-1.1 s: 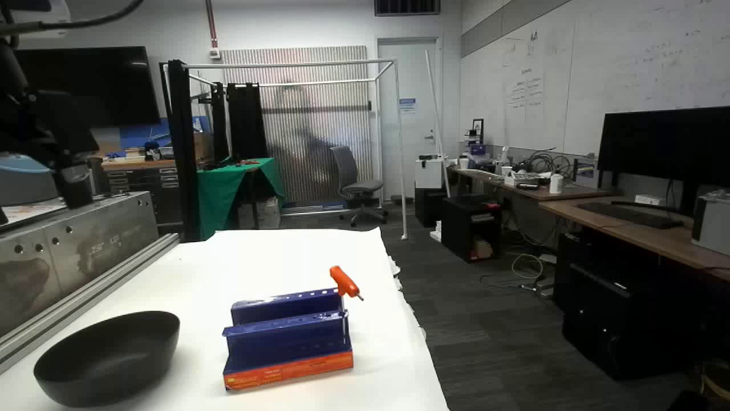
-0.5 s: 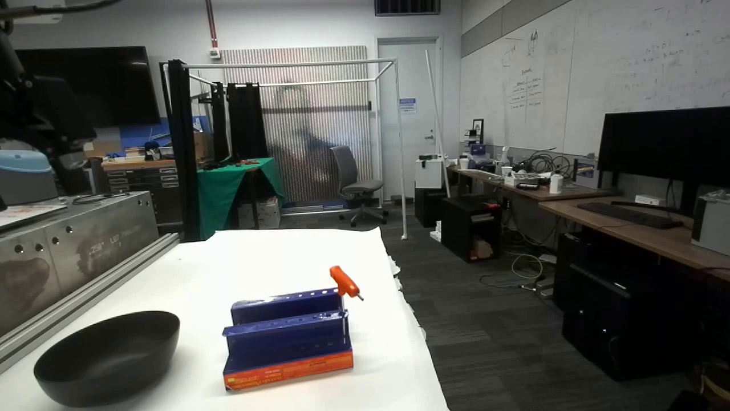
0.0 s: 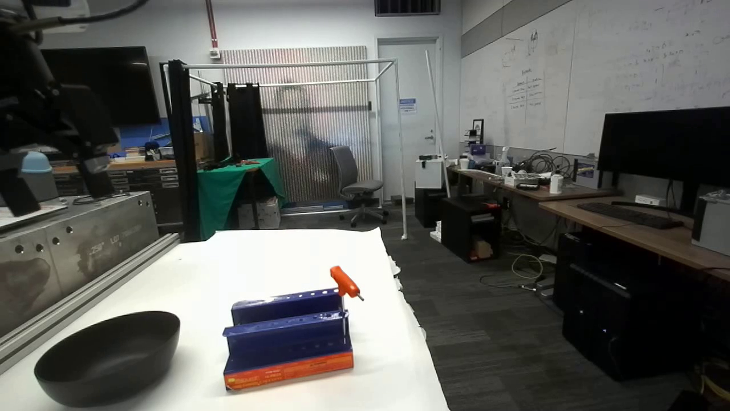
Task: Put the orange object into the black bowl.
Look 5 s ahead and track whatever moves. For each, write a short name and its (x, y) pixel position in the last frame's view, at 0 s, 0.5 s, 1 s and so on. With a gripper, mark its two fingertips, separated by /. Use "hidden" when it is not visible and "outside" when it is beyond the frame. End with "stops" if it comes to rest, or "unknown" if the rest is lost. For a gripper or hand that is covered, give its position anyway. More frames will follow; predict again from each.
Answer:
orange T-handle hex key: (346, 292) (346, 292) (346, 292) (346, 292) (346, 292) (344, 293) (340, 281) (323, 236) (264, 201) (189, 215) (151, 266)
gripper: (106, 193)/(35, 210) (250, 185)/(201, 190) (341, 207)/(287, 210) (362, 242)/(308, 246) (368, 267)/(314, 271) (360, 297)/(317, 299) (343, 299)/(330, 300) (335, 242)/(328, 243) (276, 191)/(269, 191) (191, 215)/(183, 214) (146, 275)/(139, 273)

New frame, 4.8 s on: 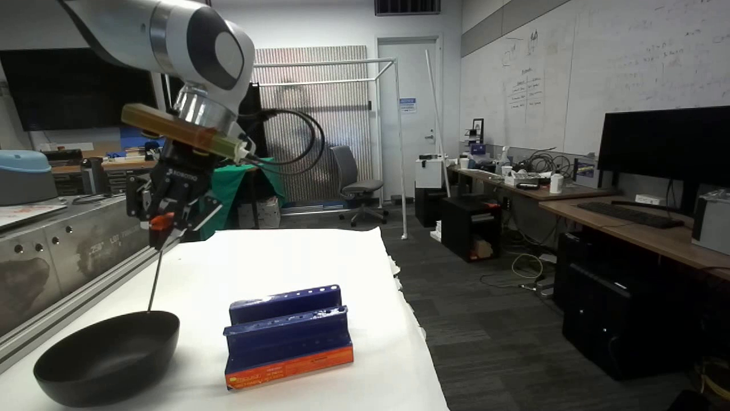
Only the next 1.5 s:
orange T-handle hex key: (159, 248) (139, 294) (116, 326) (127, 335)
gripper: (162, 252)/(154, 250) (132, 303)/(124, 301) (114, 344)/(106, 341) (139, 341)/(111, 332)

